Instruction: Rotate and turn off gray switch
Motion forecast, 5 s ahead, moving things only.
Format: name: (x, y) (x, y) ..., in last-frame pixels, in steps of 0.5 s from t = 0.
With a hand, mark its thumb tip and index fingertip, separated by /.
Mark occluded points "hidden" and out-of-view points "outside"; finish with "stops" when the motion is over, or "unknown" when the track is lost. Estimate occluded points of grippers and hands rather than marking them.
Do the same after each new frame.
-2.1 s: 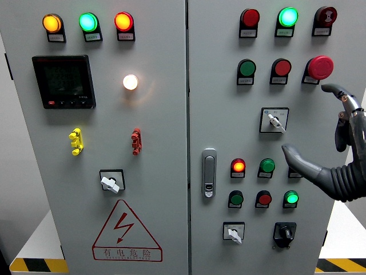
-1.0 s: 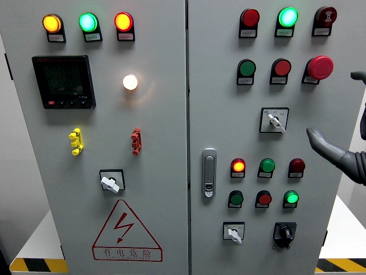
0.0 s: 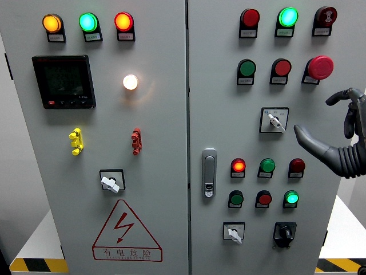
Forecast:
gray robot hand: (296, 127)/(327, 103) (279, 128)/(308, 117) (271, 132)/(298, 123) (268, 133)/(296, 127) (262, 131)/(290, 125) (258, 131)/(287, 126) (255, 130)/(284, 126) (254, 131)/(284, 128) (255, 131)/(284, 130) (253, 129)/(283, 129) (252, 129)/(282, 128)

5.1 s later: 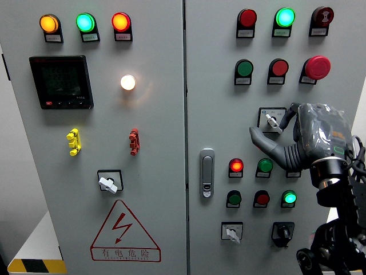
gray robot hand: (252, 128)/(281, 127) (260, 122)/(281, 127) (265, 119)/(281, 129) (265, 119)/(280, 130) (265, 119)/(279, 131) (265, 121)/(278, 135) (267, 118)/(277, 132) (274, 120)/(282, 131) (295, 141)/(305, 124) (306, 159)/(335, 111) (301, 168)/(347, 101)

